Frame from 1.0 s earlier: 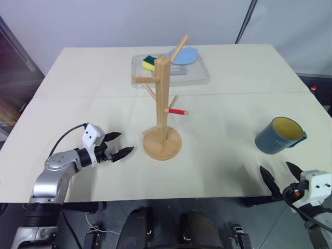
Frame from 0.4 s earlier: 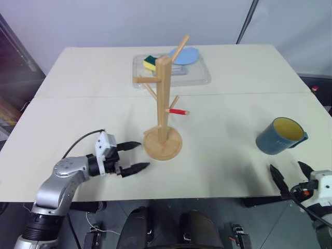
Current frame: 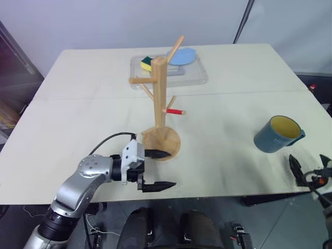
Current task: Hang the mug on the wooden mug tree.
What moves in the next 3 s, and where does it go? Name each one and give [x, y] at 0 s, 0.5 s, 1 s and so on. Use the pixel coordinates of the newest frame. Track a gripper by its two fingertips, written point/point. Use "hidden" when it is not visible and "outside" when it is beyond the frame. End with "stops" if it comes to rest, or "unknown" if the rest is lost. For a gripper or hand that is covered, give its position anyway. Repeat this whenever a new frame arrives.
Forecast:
teal mug with yellow interior: [280, 135] [280, 135] [278, 134] [265, 138] [199, 139] [185, 136] [177, 136]
left gripper: [171, 155]/[176, 184] [170, 154]/[175, 182] [169, 151]/[175, 178] [164, 148]/[171, 174] [143, 135]/[152, 157] [135, 124]/[145, 146] [136, 122]/[146, 144]
right gripper: [290, 154]/[320, 155] [292, 145]/[318, 146] [284, 141]/[298, 137] [277, 137]/[281, 134] [208, 119]/[211, 114] [194, 113]/[196, 107] [184, 112]/[185, 107]

